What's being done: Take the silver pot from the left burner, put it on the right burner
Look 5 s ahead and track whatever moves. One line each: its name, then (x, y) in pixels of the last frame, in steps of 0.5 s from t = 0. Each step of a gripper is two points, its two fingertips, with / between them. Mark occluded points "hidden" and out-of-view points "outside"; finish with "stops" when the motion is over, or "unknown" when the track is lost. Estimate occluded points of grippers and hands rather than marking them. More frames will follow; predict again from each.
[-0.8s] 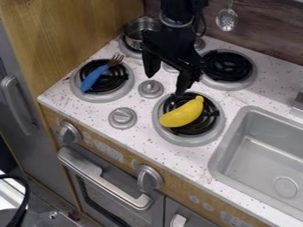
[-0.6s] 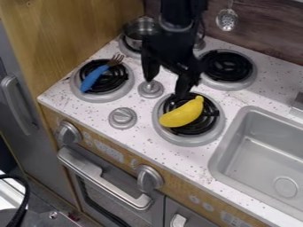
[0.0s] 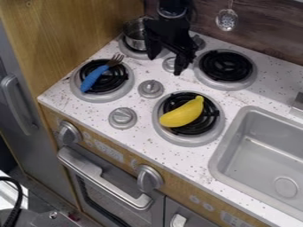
silver pot: (143, 33) (143, 33) (144, 33) (144, 33) (147, 33) (155, 33) (163, 32) (174, 34) (196, 45) (217, 56) (221, 61)
black robot gripper: (151, 59)/(177, 75) (151, 52)/(175, 66) (152, 43)/(174, 57) (152, 36)/(172, 47) (152, 35)/(170, 44) (162, 37)/(175, 45) (172, 39)/(181, 47) (184, 43)/(189, 51) (207, 55)/(211, 64) (229, 67)/(233, 76) (228, 62)/(244, 78)

